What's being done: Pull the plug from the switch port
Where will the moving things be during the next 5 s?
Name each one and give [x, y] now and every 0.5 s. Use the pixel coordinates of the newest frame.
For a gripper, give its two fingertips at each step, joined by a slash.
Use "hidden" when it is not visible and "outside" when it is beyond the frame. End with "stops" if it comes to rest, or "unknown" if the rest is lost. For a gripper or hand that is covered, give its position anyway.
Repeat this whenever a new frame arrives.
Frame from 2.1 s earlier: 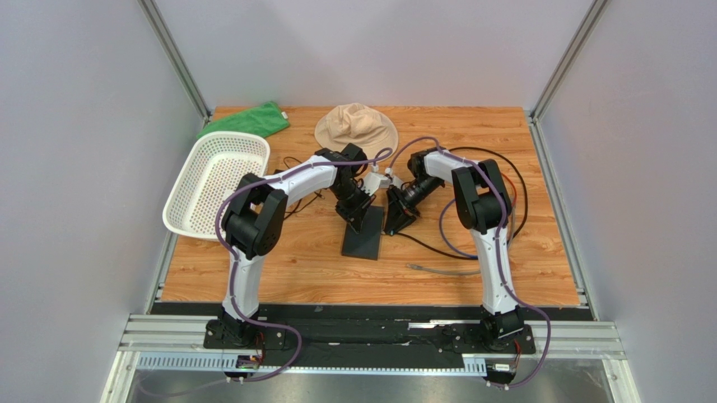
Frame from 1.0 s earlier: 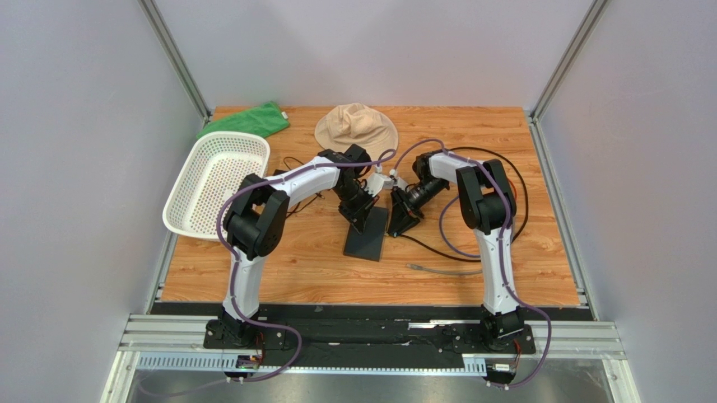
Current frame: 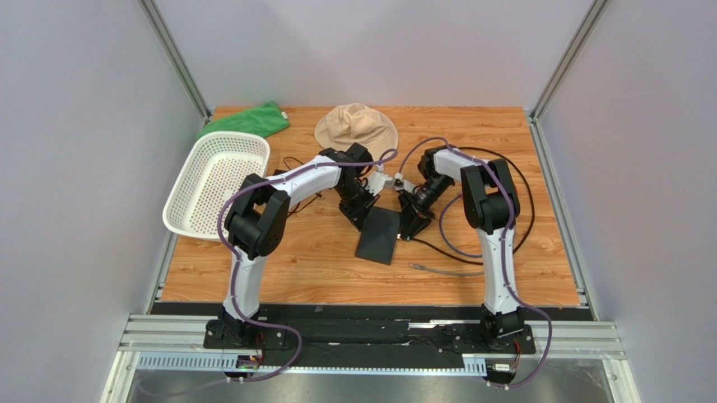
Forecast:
robot's right gripper: [404, 238]/[407, 239] [404, 236]/[407, 236] [401, 234]/[404, 235] [404, 232]/[406, 233] [412, 229]/[420, 231] [407, 233]/[415, 236] [404, 234]/[414, 237] [402, 233]/[411, 237] [397, 236]/[403, 239] [393, 239]/[396, 240] [393, 240]/[396, 241]

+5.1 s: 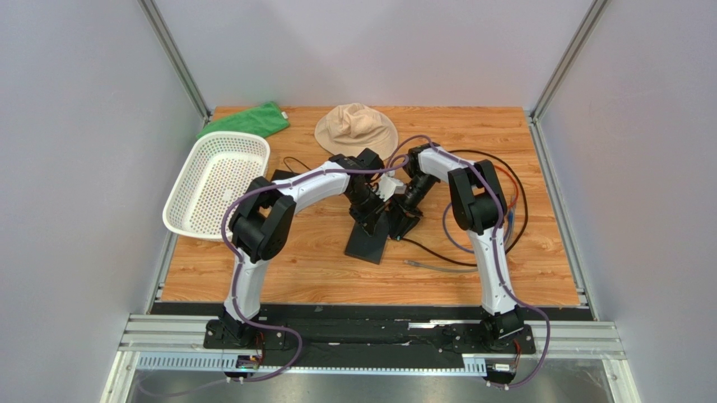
robot's left gripper: [372, 236]/[372, 236] [372, 235]/[372, 235] [378, 238]/[378, 238] [373, 230]/[373, 230] [371, 231]/[371, 231] [368, 231]/[368, 231] [366, 232]/[366, 232] [366, 232]/[366, 232] [373, 235]/[373, 235] [374, 232]/[378, 236] [347, 222]/[359, 231]

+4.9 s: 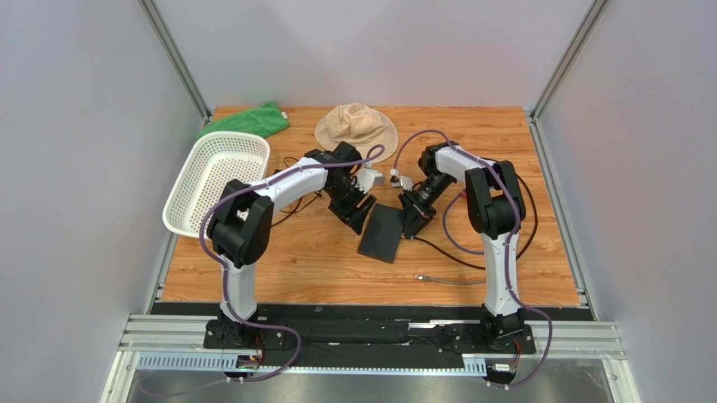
robot's left gripper: [348, 223]/[360, 232] [362, 223]/[373, 224] [366, 224]/[369, 221] [361, 221]/[363, 221] [369, 228]/[369, 228] [365, 227]/[365, 227] [370, 225]/[370, 225] [375, 236]/[375, 236] stops
robot's right gripper: [407, 237]/[409, 237] [399, 231]/[400, 230] [398, 239]/[399, 239] [391, 241]/[398, 243] [387, 228]/[398, 239] [424, 143]/[447, 134] [403, 238]/[413, 239] [396, 242]/[403, 245] [393, 245]/[398, 247] stops

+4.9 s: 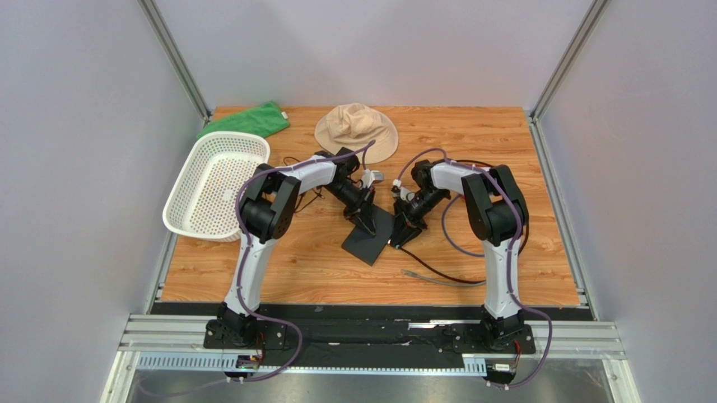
black network switch: [370, 235] [379, 249] [369, 230] [371, 233] [378, 234] stops
robot's left gripper: [375, 234]/[375, 234] [373, 232]/[373, 232] [372, 219]/[372, 219] [376, 229]/[376, 229] [376, 230]/[376, 230] [361, 218]/[361, 218] [362, 221]/[362, 221] [380, 221]/[380, 221] [383, 227]/[383, 227] stops
robot's right gripper: [394, 248]/[395, 249] [406, 260]/[407, 260] [395, 235]/[397, 235] [397, 240]/[399, 240] [405, 241]/[407, 241] [401, 236]/[403, 235] [402, 236]/[404, 236] [401, 234]/[403, 234] [406, 237]/[407, 238] stops

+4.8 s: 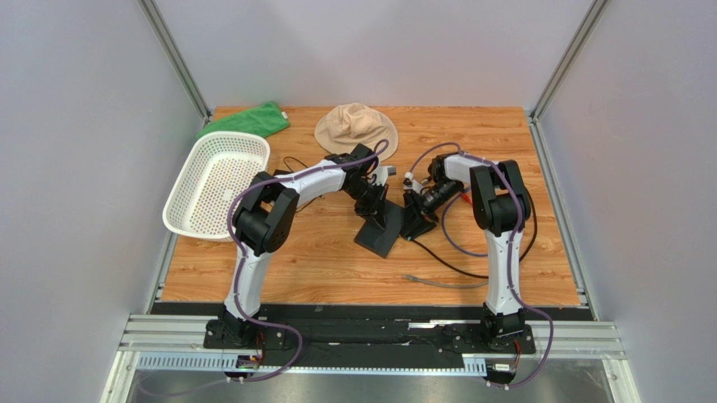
black network switch: [381, 228] [379, 230] [379, 233] [368, 215] [358, 200] [366, 210] [377, 213] [379, 218] stops
black ethernet cable: [483, 224] [481, 225] [481, 229] [476, 224] [470, 218] [474, 221] [482, 215] [482, 205] stops
robot's left gripper: [383, 228]/[383, 228] [382, 229]/[382, 229] [382, 231]/[382, 231] [381, 231]/[381, 231] [364, 217]/[364, 217] [343, 194]/[343, 194] [349, 211]/[349, 211] [352, 218]/[366, 221] [360, 223]/[374, 221] [360, 215]/[360, 215] [379, 221]/[379, 221]
robot's right gripper: [402, 236]/[408, 240] [400, 242]/[403, 244] [403, 248]/[406, 249] [401, 244]/[404, 246] [374, 207]/[376, 207] [387, 230]/[388, 230] [404, 217]/[410, 217] [400, 218]/[400, 218] [390, 211]/[390, 211] [403, 217]/[405, 216] [403, 213]/[406, 211]

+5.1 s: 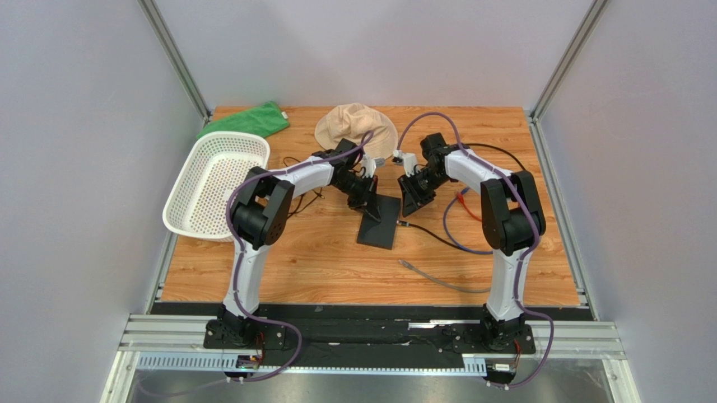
black network switch: [379, 222] [379, 222] [379, 222] [378, 222] [377, 222] [375, 226] [376, 227] [379, 228] [388, 234] [388, 195] [380, 209]
black ethernet cable: [481, 203] [481, 203] [481, 203] [481, 204] [479, 205] [478, 232] [479, 236] [481, 237] [485, 241] [476, 199] [480, 201]
robot's left gripper: [380, 219]/[380, 219] [379, 219]/[379, 219] [379, 219]/[379, 219] [379, 219]/[379, 219] [379, 220]/[379, 220] [378, 223]/[378, 223] [378, 224]/[378, 224] [377, 219]/[377, 219] [370, 219]/[370, 219] [364, 206]/[364, 206] [351, 198]/[351, 198]
robot's right gripper: [404, 215]/[407, 213] [402, 219]/[407, 217] [401, 219]/[405, 219] [400, 224]/[404, 224] [399, 225]/[402, 225] [398, 242]/[401, 242] [401, 243]/[405, 244] [402, 246]/[405, 247] [411, 250]/[415, 251] [411, 199]/[414, 197] [410, 212]/[412, 210]

